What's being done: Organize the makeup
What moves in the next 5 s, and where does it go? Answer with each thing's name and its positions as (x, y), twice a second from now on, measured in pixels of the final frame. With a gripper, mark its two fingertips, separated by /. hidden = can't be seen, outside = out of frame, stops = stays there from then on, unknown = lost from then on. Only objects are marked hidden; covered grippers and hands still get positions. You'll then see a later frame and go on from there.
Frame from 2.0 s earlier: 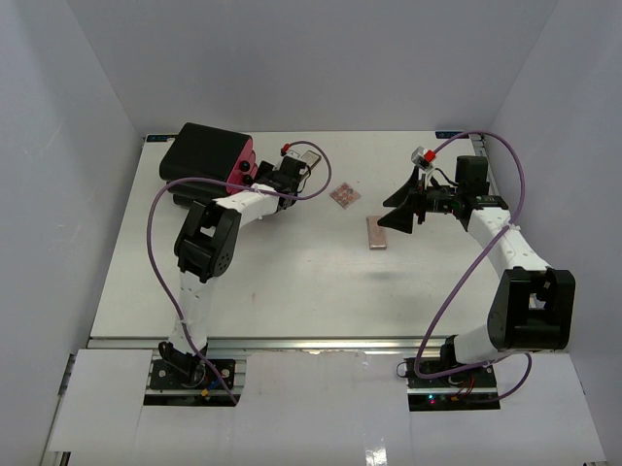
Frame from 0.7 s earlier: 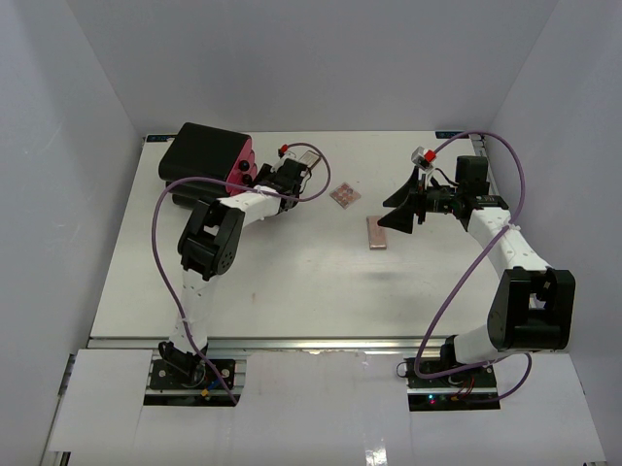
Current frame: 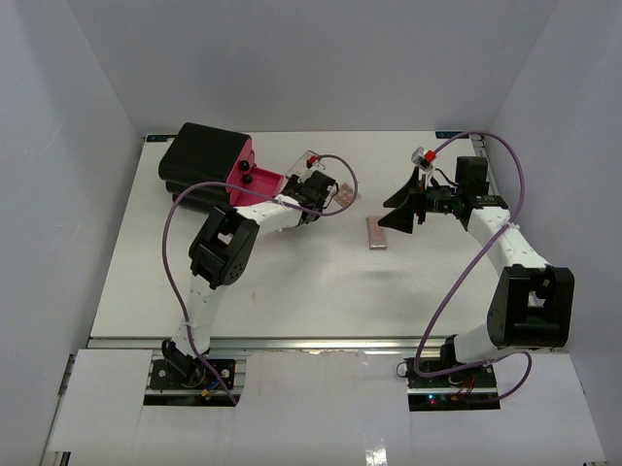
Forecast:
rectangular palette with white label: (302, 167) (302, 167) hidden (302, 167) (302, 167) (302, 168) (310, 170) (315, 168) (291, 184) hidden (262, 193)
robot's left gripper: (277, 199)/(282, 202) (280, 201)/(299, 210) (305, 191)/(331, 202) (294, 155)/(318, 162) (291, 167)/(312, 174) (295, 165)/(313, 172) (305, 167)/(319, 173) (309, 169)/(324, 174) (281, 176)/(298, 181) (257, 185)/(274, 189) (253, 187)/(271, 192)
robot's right gripper: (378, 221)/(383, 204) (378, 221)/(383, 204) (378, 222)/(386, 207) (380, 221)/(391, 207) (383, 221)/(395, 208) stops

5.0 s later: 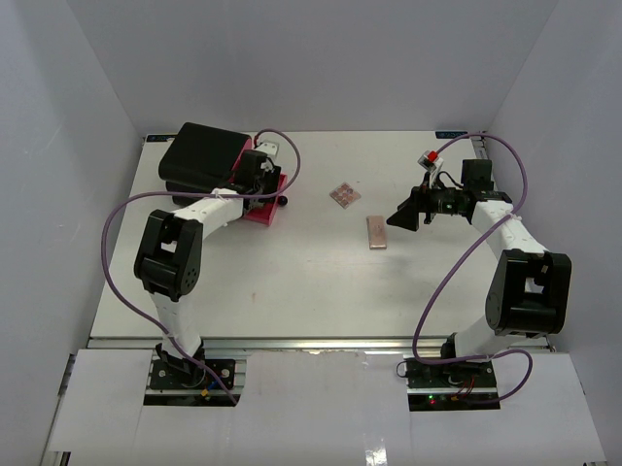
long rose-gold palette: (376, 232) (376, 232) (376, 232) (376, 232) (381, 231) (374, 231) (304, 186) (265, 182) (261, 193) (255, 197) (254, 197)
robot's left gripper: (253, 188)/(271, 192) (254, 190)/(279, 196) (260, 173)/(288, 181) (225, 207)/(256, 215) (222, 204)/(254, 212) (222, 204)/(254, 212) (209, 201)/(242, 208) (194, 200)/(230, 203) (195, 200)/(230, 203) (196, 200)/(232, 204) (202, 200)/(236, 205)
robot's right gripper: (387, 220)/(397, 208) (387, 221)/(398, 209) (364, 240)/(381, 225) (364, 240)/(390, 231) (368, 234)/(390, 229) (372, 232)/(386, 229) (313, 204)/(324, 196) (251, 180)/(263, 180) (253, 185)/(265, 188) (250, 191)/(271, 196) (248, 187)/(269, 192)

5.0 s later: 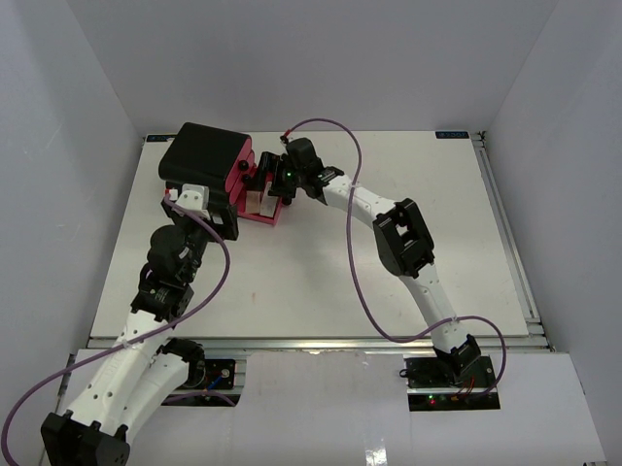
square eyeshadow palette: hidden (344, 195) (344, 195) (344, 195) hidden hidden (326, 191) (281, 183) (273, 189) stops
robot's left gripper: (202, 200)/(236, 205) (259, 207)/(280, 214) (341, 186)/(363, 191) (337, 184)/(358, 198) (338, 187)/(356, 204) (340, 189)/(355, 203) (328, 194)/(346, 206) (269, 178)/(292, 180) (261, 188)/(284, 187) (260, 183)/(283, 182) (260, 183)/(285, 182)
robot's right gripper: (248, 187)/(269, 192) (331, 161)/(347, 151) (410, 197)/(426, 186) (417, 202)/(431, 191) (416, 204)/(429, 194) stops

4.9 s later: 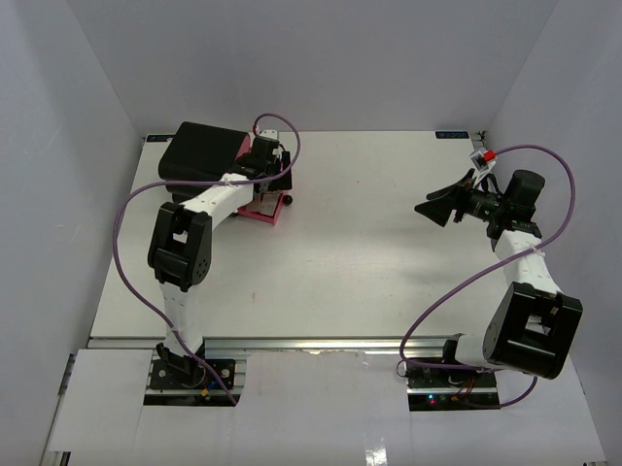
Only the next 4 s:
pink drawer with black knob: (262, 196) (262, 196) (262, 196) (262, 196) (246, 190) (230, 185) (225, 183) stops
robot's left gripper: (260, 183)/(284, 182) (262, 183)/(284, 182) (287, 191)/(296, 192) (303, 210)/(311, 214) (277, 194)/(298, 204) (255, 188)/(278, 197) (277, 190)/(302, 200) (272, 203)/(293, 218) (247, 219)/(272, 236)
robot's right gripper: (416, 205)/(427, 195) (415, 206)/(427, 195) (415, 206)/(427, 195) (415, 206)/(427, 195) (415, 206)/(427, 195) (415, 206)/(427, 195) (415, 209)/(427, 198) (430, 212)/(455, 203) (441, 222)/(470, 220)

